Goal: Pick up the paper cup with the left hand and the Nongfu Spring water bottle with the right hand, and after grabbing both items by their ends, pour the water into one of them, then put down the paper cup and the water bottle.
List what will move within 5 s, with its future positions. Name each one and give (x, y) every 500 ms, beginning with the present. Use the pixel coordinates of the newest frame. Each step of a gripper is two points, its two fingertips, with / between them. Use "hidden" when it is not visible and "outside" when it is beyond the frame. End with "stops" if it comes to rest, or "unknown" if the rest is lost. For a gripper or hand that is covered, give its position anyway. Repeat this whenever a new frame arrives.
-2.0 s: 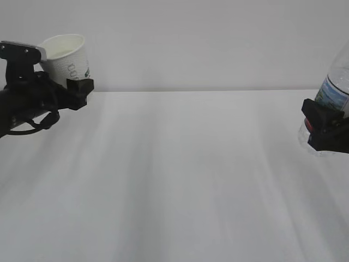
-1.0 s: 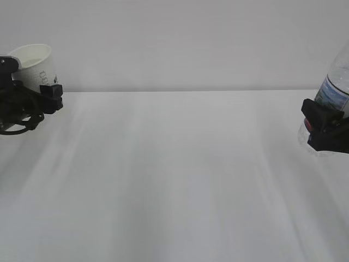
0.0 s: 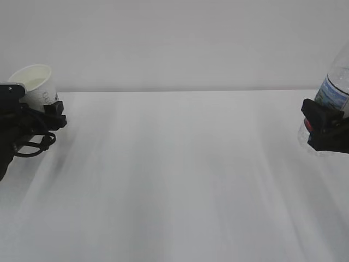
white paper cup: (37, 94) (40, 104) (42, 109) (39, 110) stops
clear water bottle with red label: (336, 96) (336, 96) (336, 96) (335, 96) (335, 96) (335, 96) (335, 96) (334, 96) (334, 95) (334, 87) (320, 82)
robot's left gripper: (46, 105)/(68, 105) (48, 115)/(70, 115) (49, 119)/(71, 119) (41, 116)/(70, 115) (39, 124)/(69, 123) (32, 132)/(62, 131) (17, 132)/(49, 131) outside/(31, 126) outside/(21, 127) outside/(23, 128) outside/(24, 128)
robot's right gripper: (305, 105)/(332, 101) (305, 105)/(332, 101) (305, 105)/(332, 101) (304, 105)/(331, 101) (304, 106)/(331, 101) (304, 106)/(331, 101) (304, 106)/(330, 101) (304, 106)/(330, 101) (304, 106)/(330, 101) (304, 101)/(331, 97) (288, 101)/(313, 97)

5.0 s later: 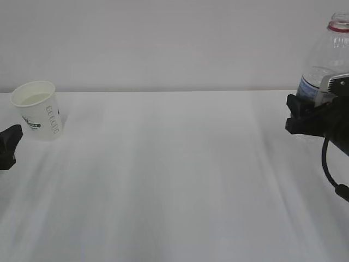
clear water bottle with red label: (321, 81) (306, 86) (293, 91) (287, 97) (284, 98) stops
robot's left gripper: outside/(24, 128) outside/(25, 128) outside/(29, 129) outside/(29, 129) outside/(29, 129) outside/(29, 129) outside/(29, 129) outside/(29, 130) outside/(17, 111) outside outside
robot's right gripper: (290, 101)/(314, 96) (278, 103)/(300, 99) (269, 106)/(290, 102) (265, 110)/(285, 107) (257, 111)/(283, 106) (255, 111)/(284, 105) (261, 110)/(291, 104) (270, 110)/(302, 103) (285, 97)/(319, 90) (298, 79)/(334, 72) (315, 62)/outside

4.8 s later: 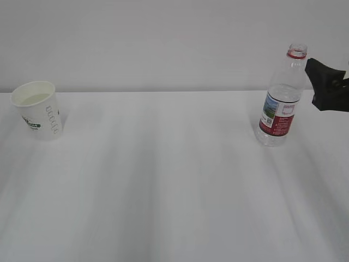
robot's right gripper: (309, 65)/(347, 58) (330, 53)/outside outside outside outside stops

